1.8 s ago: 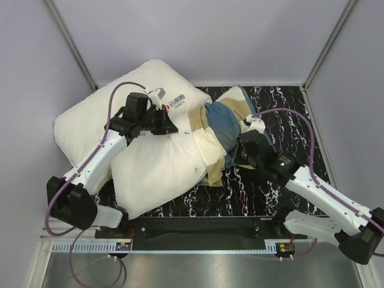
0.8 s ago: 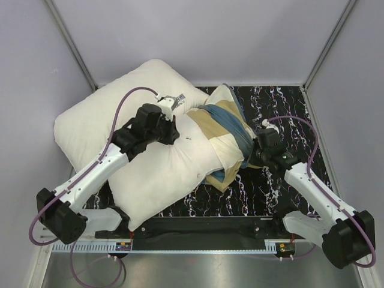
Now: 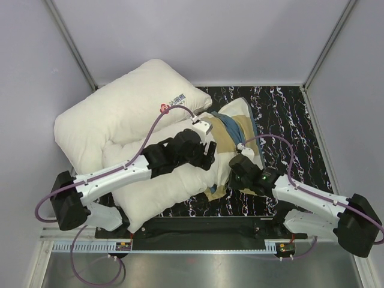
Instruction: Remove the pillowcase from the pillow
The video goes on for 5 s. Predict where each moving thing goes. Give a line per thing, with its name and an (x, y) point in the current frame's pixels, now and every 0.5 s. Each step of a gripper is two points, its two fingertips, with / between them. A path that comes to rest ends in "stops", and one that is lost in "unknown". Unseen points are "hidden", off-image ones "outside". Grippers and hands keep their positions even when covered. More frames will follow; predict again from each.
plain white pillow: (173, 165) (174, 167) (176, 171) (179, 178) (181, 182) (179, 181) (176, 178) (169, 166) (166, 162) (165, 161) (164, 159)
blue, tan and cream pillowcase: (236, 144) (237, 148) (238, 154) (240, 172) (240, 183) (238, 186) (233, 188) (228, 160) (224, 149) (222, 146) (220, 141)
robot's left gripper: (198, 151)/(214, 159) (208, 160)/(208, 160) (210, 175)/(210, 175) (208, 192)/(208, 192) (205, 194)/(205, 194) (188, 188)/(188, 188) (187, 185)/(187, 185) (181, 156)/(181, 156) (180, 152)/(180, 152) (179, 150)/(179, 150) (174, 147)/(174, 147)
robot's right gripper: (227, 183)/(227, 183) (227, 187)/(229, 187) (229, 151)/(250, 152) (221, 141)/(242, 142) (236, 151)/(236, 151) (249, 143)/(249, 143) (243, 148)/(252, 150) (241, 152)/(257, 152) (229, 166)/(243, 165) (233, 172)/(233, 172) (243, 157)/(243, 157)

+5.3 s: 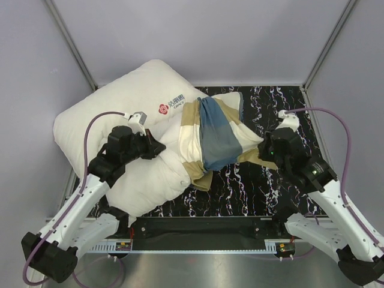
plain white pillow: (162, 157) (162, 157) (163, 159) (167, 161) stops
blue, tan and cream pillowcase: (217, 136) (219, 135) (220, 138) (228, 144) (228, 146) (229, 143) (230, 139) (229, 136) (229, 137) (230, 140) (234, 144)
robot's left gripper: (163, 146)/(163, 146) (160, 147)/(160, 147) (161, 147)/(161, 147) (184, 150)/(184, 150) (192, 152)/(192, 152) (192, 152)/(192, 152) (186, 155)/(186, 155) (176, 157)/(176, 157) (170, 154)/(170, 154) (167, 148)/(167, 148) (171, 142)/(171, 142)
robot's right gripper: (259, 146)/(259, 146) (270, 146)/(270, 146) (257, 147)/(277, 150) (251, 144)/(269, 146) (212, 157)/(227, 156) (212, 155)/(223, 155) (229, 153)/(229, 153) (239, 149)/(239, 149) (241, 150)/(241, 150) (242, 154)/(242, 154) (240, 161)/(240, 161)

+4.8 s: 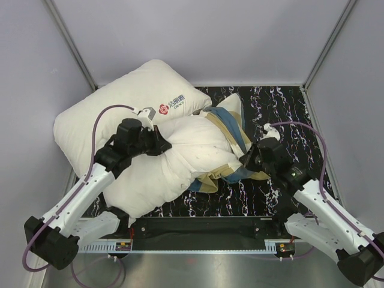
plain white pillow: (167, 161) (171, 165) (172, 166) (172, 167) (172, 167) (166, 165) (163, 164) (166, 167) (168, 171) (170, 173) (172, 174)
blue, tan and cream pillowcase: (232, 143) (238, 147) (241, 148) (242, 149) (243, 149) (237, 151) (236, 146) (243, 145) (248, 144) (252, 147) (259, 148)
robot's left gripper: (169, 144)/(169, 144) (180, 140)/(194, 143) (220, 151)/(238, 162) (225, 161)/(242, 170) (232, 167)/(232, 167) (207, 145)/(207, 145) (193, 144)/(193, 144) (196, 169)/(196, 169) (206, 182)/(206, 182) (208, 189)/(208, 189) (202, 193)/(202, 193)
robot's right gripper: (241, 159)/(241, 159) (240, 175)/(240, 175) (243, 177)/(243, 177) (245, 178)/(245, 178) (246, 179)/(246, 179) (242, 174)/(242, 174) (242, 174)/(242, 174) (240, 159)/(241, 159) (228, 135)/(250, 135) (223, 137)/(239, 136) (252, 131)/(252, 131)

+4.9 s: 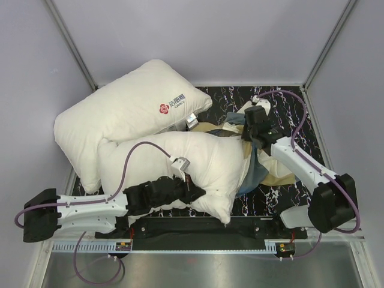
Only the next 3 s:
plain white pillow: (172, 174) (172, 175) (170, 171) (173, 164) (177, 161) stops
blue, tan and cream pillowcase: (257, 149) (267, 146) (290, 142) (293, 144) (289, 143) stops
robot's left gripper: (204, 192)/(204, 192) (192, 195)/(192, 195) (193, 187)/(193, 187) (191, 160)/(208, 164) (182, 132)/(202, 138) (134, 128)/(159, 129) (126, 133)/(151, 134)
robot's right gripper: (246, 133)/(246, 133) (279, 120)/(279, 120) (323, 101)/(323, 101) (298, 124)/(318, 134) (285, 116)/(306, 124) (273, 128)/(293, 132) (273, 128)/(292, 132)

